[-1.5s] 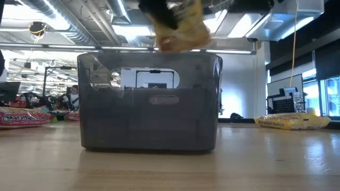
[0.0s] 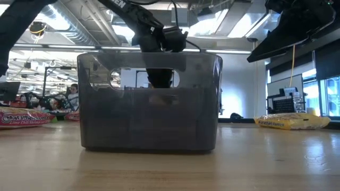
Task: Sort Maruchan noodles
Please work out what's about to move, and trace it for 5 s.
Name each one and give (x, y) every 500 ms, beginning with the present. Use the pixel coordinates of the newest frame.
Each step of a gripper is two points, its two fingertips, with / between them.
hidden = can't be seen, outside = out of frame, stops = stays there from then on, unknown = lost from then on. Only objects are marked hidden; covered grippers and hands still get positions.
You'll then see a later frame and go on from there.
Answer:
yellow Maruchan ramen packet: (292, 121) (292, 121) (292, 121) (292, 121) (292, 121) (292, 121) (291, 121) (292, 124) (309, 128) (314, 128) (314, 128)
robot's left gripper: (170, 105)/(169, 104) (170, 98)/(170, 97) (169, 91)/(170, 92) (159, 55)/(161, 47) (162, 52)/(168, 35) (164, 17)/outside (163, 14)/outside (168, 19)/outside (181, 21)/outside (269, 14)/outside (326, 106)/outside
robot's right gripper: (253, 49)/(249, 55) (253, 48)/(249, 54) (253, 47)/(249, 54) (253, 52)/(249, 57) (265, 84)/(270, 85) (278, 101)/(287, 101) (284, 113)/(287, 112) (317, 115)/(298, 116) outside/(326, 108) (328, 63)/(312, 78) (317, 86)/(309, 101)

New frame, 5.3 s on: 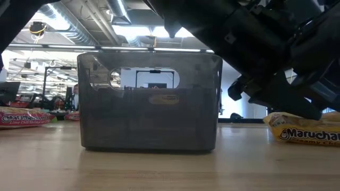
yellow Maruchan ramen packet: (314, 128) (314, 128) (316, 128) (311, 121) (306, 115) (291, 86) (243, 56) (189, 52) (171, 72) (171, 89) (172, 97)
robot's left gripper: (318, 118)/outside (313, 123)/outside (313, 123)/outside (316, 123)/outside (302, 118)/(336, 120) (270, 54)/(296, 43) (173, 26)/(178, 13) (141, 60)/(140, 50) (129, 65)/(125, 53) (129, 63)/(125, 51) (130, 62)/(126, 48)
robot's right gripper: (318, 93)/(312, 108) (320, 106)/(317, 128) (326, 103)/(322, 132) (317, 101)/(314, 127) (302, 94)/(300, 107) (293, 72)/(288, 82) (235, 32)/(232, 37) (178, 37)/(179, 41) (169, 73)/(169, 75) (170, 84)/(170, 85) (170, 97)/(170, 98)

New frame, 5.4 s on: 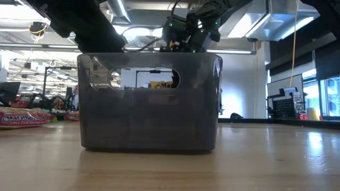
red lime chili shrimp ramen packet: hidden hidden hidden hidden hidden hidden hidden (339, 129) (329, 130) (308, 130) (303, 130)
robot's left gripper: (130, 62)/(126, 48) (129, 62)/(124, 48) (130, 62)/(125, 48) (159, 41)/(160, 22) outside outside outside outside outside outside outside
robot's right gripper: (169, 93)/(170, 95) (170, 87)/(171, 86) (178, 56)/(178, 59) (259, 23)/(241, 43) outside outside outside outside outside outside outside

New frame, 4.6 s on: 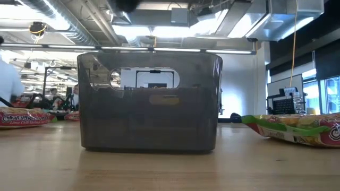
yellow Maruchan ramen packet: hidden hidden hidden hidden hidden hidden hidden hidden hidden (301, 33) (213, 27)
red lime chili shrimp ramen packet: (303, 130) (303, 130) (303, 130) (296, 128) stops
robot's left gripper: outside outside outside outside outside outside outside outside outside outside (143, 28)/(131, 2)
robot's right gripper: outside outside outside outside outside outside outside outside outside outside/(335, 22) (209, 24)/(208, 28)

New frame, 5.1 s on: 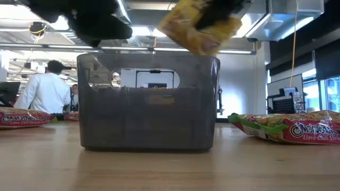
yellow Maruchan ramen packet: (200, 25) (177, 55) (177, 72) (176, 86) (175, 97) stops
gray translucent plastic bin: (148, 101) (148, 101) (148, 101) (148, 101) (148, 101) (148, 101) (148, 101) (148, 101) (148, 101) (148, 101) (159, 102)
robot's left gripper: (134, 33)/(119, 11) (111, 48)/(99, 30) (113, 49)/(101, 32) (113, 50)/(101, 32) (113, 50)/(101, 32) (112, 50)/(101, 33) (123, 41)/(116, 20) outside outside outside outside
robot's right gripper: (197, 23)/(196, 26) (174, 55)/(174, 56) (180, 84)/(179, 85) (182, 94)/(179, 95) (178, 93)/(174, 93) (183, 70)/(178, 74) (222, 45)/(213, 52) (265, 16)/(244, 37) outside/(264, 21) outside/(269, 23) outside/(265, 18)

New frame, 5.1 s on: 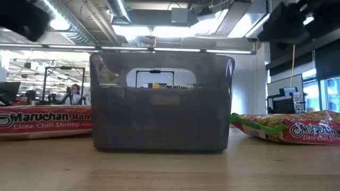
yellow Maruchan ramen packet: hidden hidden hidden (0, 139) (13, 142) (28, 146) (42, 150) (80, 148) (85, 150) (85, 150) (93, 151)
red lime chili shrimp ramen packet: (47, 122) (47, 122) (47, 122) (51, 122) (62, 122) (65, 121) (66, 121) (66, 121) (66, 121) (66, 121) hidden
gray translucent plastic bin: (161, 102) (161, 102) (161, 102) (161, 102) (161, 102) (161, 102) (161, 102) (163, 102) (164, 102) (164, 102) (148, 101)
robot's left gripper: outside outside outside outside outside outside outside (29, 133)/(23, 102) (83, 64)/outside outside outside
robot's right gripper: outside/(266, 27) outside/(264, 34) outside/(273, 26) outside/(275, 25) outside/(300, 7) outside outside/(199, 82) (182, 46)/(203, 102) outside/(187, 19) outside/(143, 31) outside/(128, 76)

